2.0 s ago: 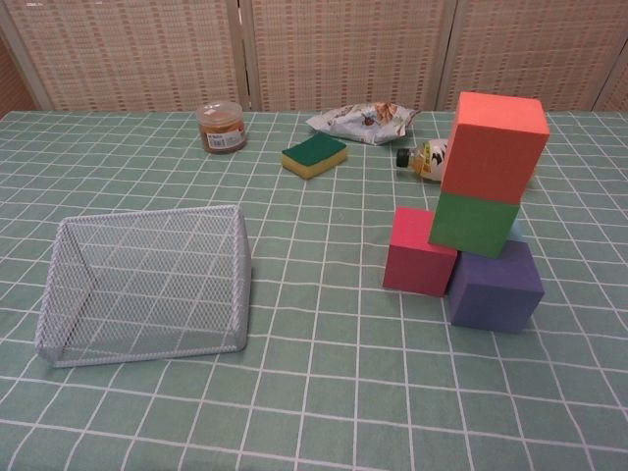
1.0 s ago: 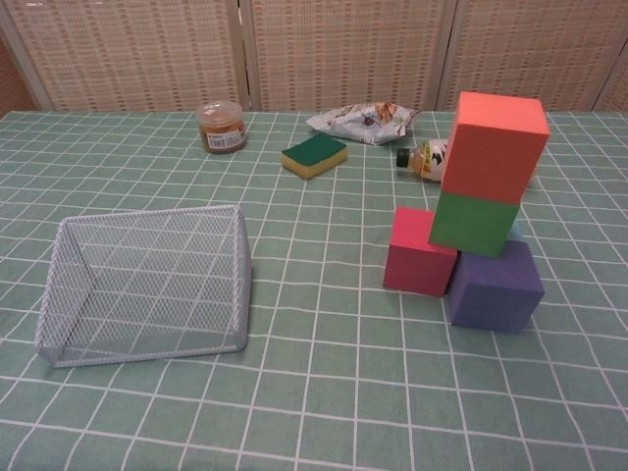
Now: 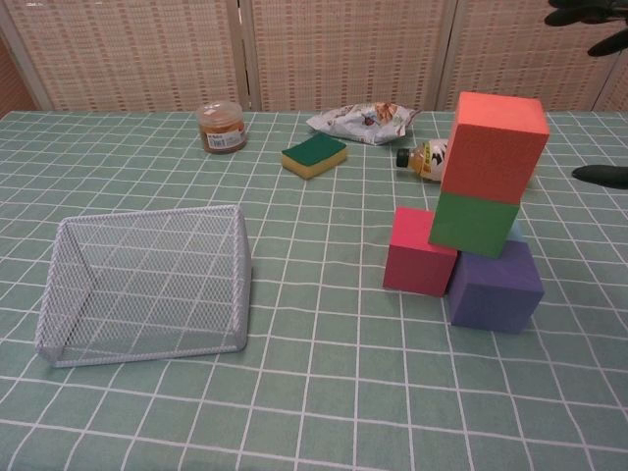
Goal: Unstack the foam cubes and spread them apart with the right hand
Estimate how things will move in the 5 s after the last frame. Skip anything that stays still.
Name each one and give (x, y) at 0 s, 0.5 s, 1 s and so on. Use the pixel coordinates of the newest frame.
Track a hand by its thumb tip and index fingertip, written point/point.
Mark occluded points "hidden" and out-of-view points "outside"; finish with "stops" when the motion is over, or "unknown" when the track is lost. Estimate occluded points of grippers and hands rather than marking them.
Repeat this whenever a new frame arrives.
orange foam cube: (495, 148) (495, 148) (513, 144) hidden hidden hidden (626, 220) stops
green foam cube: (475, 208) (475, 208) (490, 210) (491, 209) (491, 209) (491, 209) (491, 209) (491, 209) (514, 183) (577, 189) hidden
right robot hand: (574, 174)/(548, 3) (471, 179)/(442, 45) (468, 166)/(465, 104) outside outside outside (506, 254)/(460, 128) (488, 254)/(451, 138) (501, 222)/(478, 133) (565, 231)/(538, 144) outside

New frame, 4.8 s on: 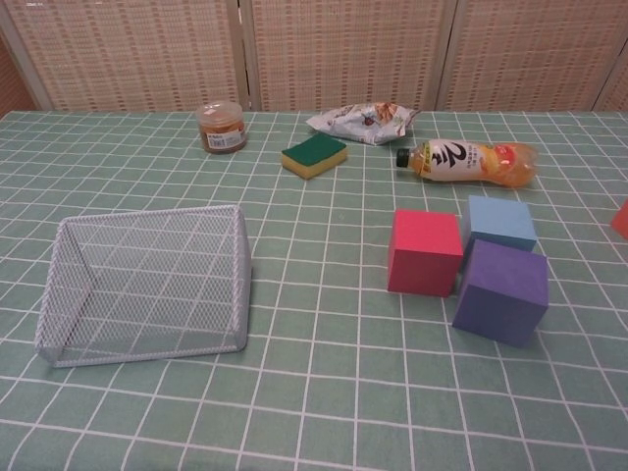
purple foam cube: (502, 292) (502, 292) (502, 292) (502, 292) (498, 290) (498, 293) (525, 284) (587, 282) (626, 310) (621, 298) (619, 297)
light blue foam cube: (498, 235) (498, 235) (498, 235) (498, 235) (487, 232) (478, 229) (495, 225) (526, 222) stops
right robot hand: outside (626, 289)/(603, 168) (601, 335)/(527, 207) (564, 333)/(499, 221) (542, 333)/(482, 224) (524, 334)/(472, 236) (540, 320)/(497, 232) (573, 298)/(532, 204) outside (626, 248)/(584, 138) (551, 245)/(522, 160)

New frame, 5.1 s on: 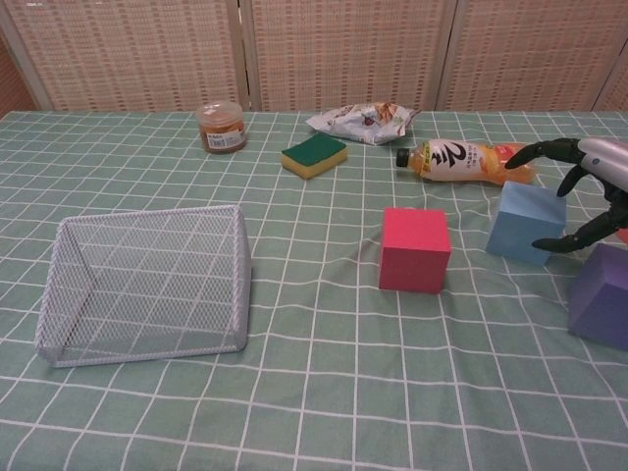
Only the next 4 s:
light blue foam cube: (527, 222) (535, 220) (528, 223) (528, 223) (528, 223) (537, 227) (581, 180) (544, 197) (500, 203)
right robot hand: (533, 244)/(506, 166) (532, 244)/(507, 173) (522, 235)/(500, 160) (545, 227)/(522, 147) (532, 256)/(503, 165) (528, 253)/(510, 188) (569, 203)/(563, 141) (591, 199)/(581, 100) outside

